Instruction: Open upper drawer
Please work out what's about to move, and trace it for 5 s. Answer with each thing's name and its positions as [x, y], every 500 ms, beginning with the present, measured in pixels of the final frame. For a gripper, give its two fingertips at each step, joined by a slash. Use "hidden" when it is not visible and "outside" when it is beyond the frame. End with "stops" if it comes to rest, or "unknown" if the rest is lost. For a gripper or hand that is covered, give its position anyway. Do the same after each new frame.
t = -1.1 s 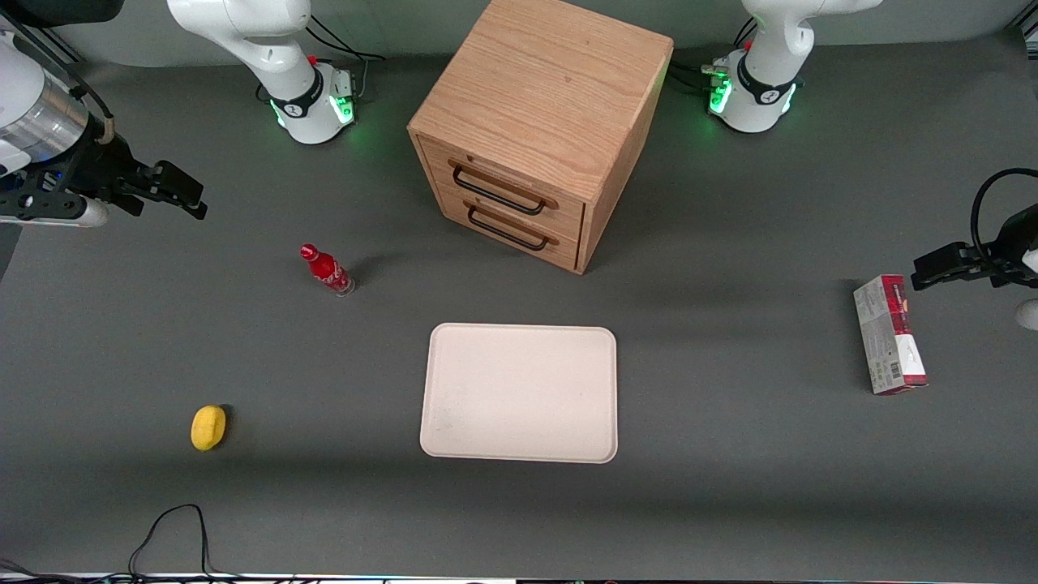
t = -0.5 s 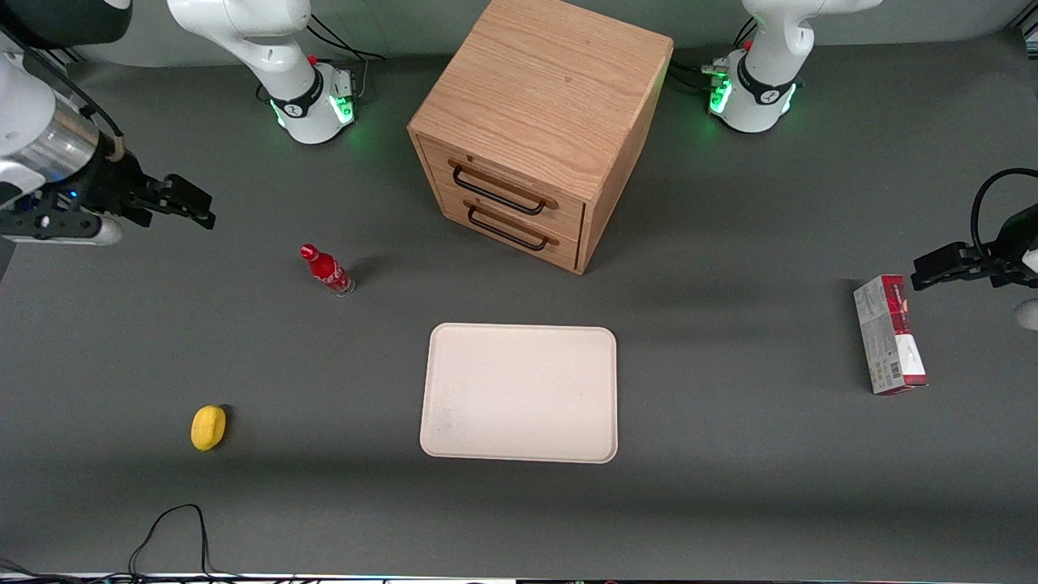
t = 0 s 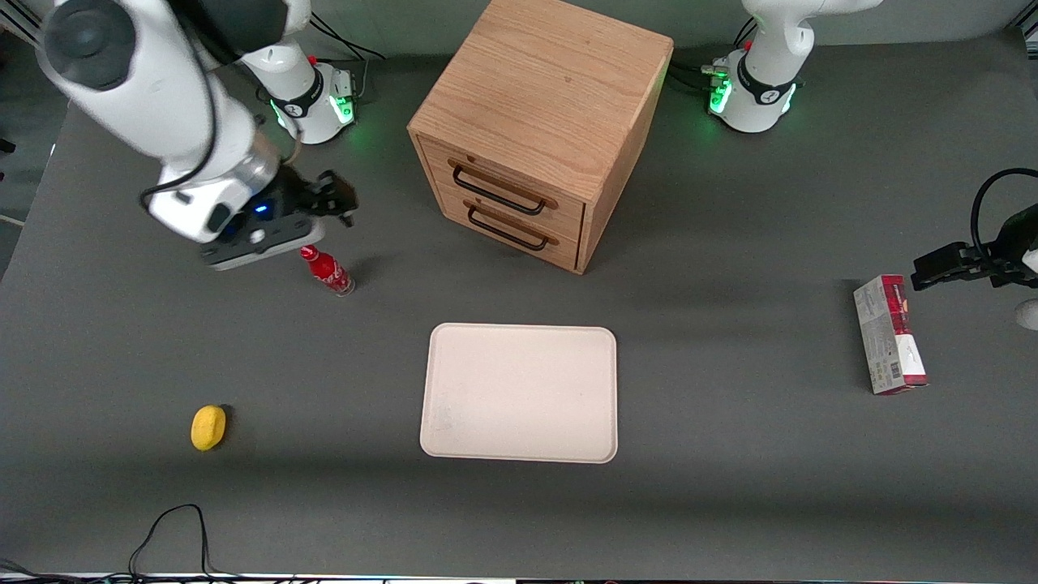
wooden upper drawer with black handle: [529, 130] [529, 130] [529, 130] [529, 130] [528, 132] [526, 136] [504, 177] [480, 221] [470, 238] stops
gripper: [287, 240]/[347, 222] [407, 195]/[454, 158] [452, 209]/[480, 161] [467, 222]/[491, 176] [469, 232]/[493, 187] [468, 242]/[489, 197] [432, 290]/[453, 244] [397, 340]/[422, 294] [386, 357]/[412, 311] [339, 371]/[374, 320] [206, 345]/[260, 302]

